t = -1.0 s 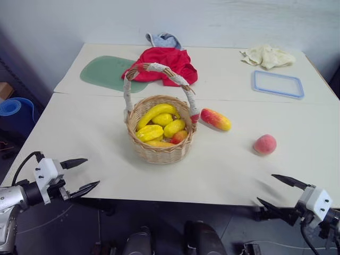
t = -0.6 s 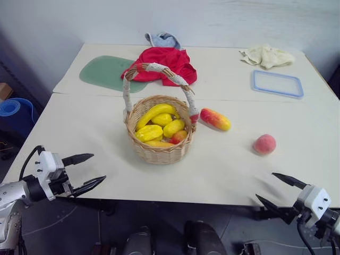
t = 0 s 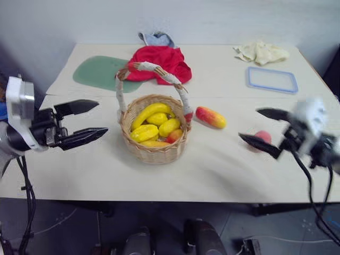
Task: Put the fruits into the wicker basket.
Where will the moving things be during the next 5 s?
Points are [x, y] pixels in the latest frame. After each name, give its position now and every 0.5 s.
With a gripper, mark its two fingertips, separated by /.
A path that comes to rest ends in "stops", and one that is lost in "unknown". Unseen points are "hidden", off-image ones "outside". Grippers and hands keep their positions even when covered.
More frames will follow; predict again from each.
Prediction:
red and yellow mango: [211, 117] [211, 117] [209, 117] [202, 121] [149, 120] [157, 130] [161, 127] [159, 128] [158, 128] [157, 128] [155, 129]
pink peach: [261, 141] [261, 141] [261, 141] [261, 141] hidden hidden [261, 141] [261, 141] [261, 141] [257, 140] [218, 134]
left gripper: [99, 104]/[108, 129] [103, 100]/[110, 124] [109, 108]/[115, 131] [111, 116]/[116, 139] [103, 133]/[106, 156] [105, 134]/[109, 158] [121, 122]/[125, 147] [126, 124]/[129, 150] [131, 127]/[132, 154] [134, 131]/[135, 159] [124, 135]/[128, 160]
right gripper: [256, 110]/[239, 134] [214, 105]/[202, 117] [204, 105]/[197, 124] [203, 113]/[194, 129] [151, 114]/[142, 132] [144, 120]/[135, 146] [265, 136]/[244, 155] [281, 130]/[259, 144] [284, 124]/[264, 133] [258, 133]/[245, 142] [219, 127]/[208, 140]

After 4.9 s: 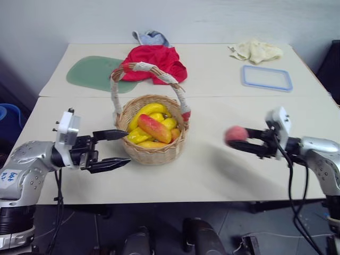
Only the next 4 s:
red and yellow mango: [155, 129] [155, 129] [155, 129] [169, 124] [183, 120] [220, 116] [247, 112] [275, 109] [287, 108]
pink peach: [236, 137] [148, 122] [150, 138] [164, 133] [177, 128] [210, 120] [235, 110] [260, 101] [272, 98]
wicker basket: [156, 123] [156, 123] [156, 123] [171, 117] [185, 112] [224, 109] [251, 107] [277, 104] [290, 104]
left gripper: [129, 133]/[131, 159] [106, 141]/[114, 165] [103, 131]/[112, 154] [111, 127]/[119, 150] [118, 123]/[125, 146] [127, 122]/[132, 144] [126, 127]/[131, 149] [125, 131]/[129, 154] [121, 139]/[126, 161]
right gripper: [237, 130]/[226, 142] [149, 114]/[136, 131] [169, 133]/[163, 160] [188, 122]/[183, 140] [206, 110]/[203, 120] [249, 106]/[247, 112] [285, 115]/[286, 129] [320, 124]/[324, 145] [339, 130]/[316, 149]

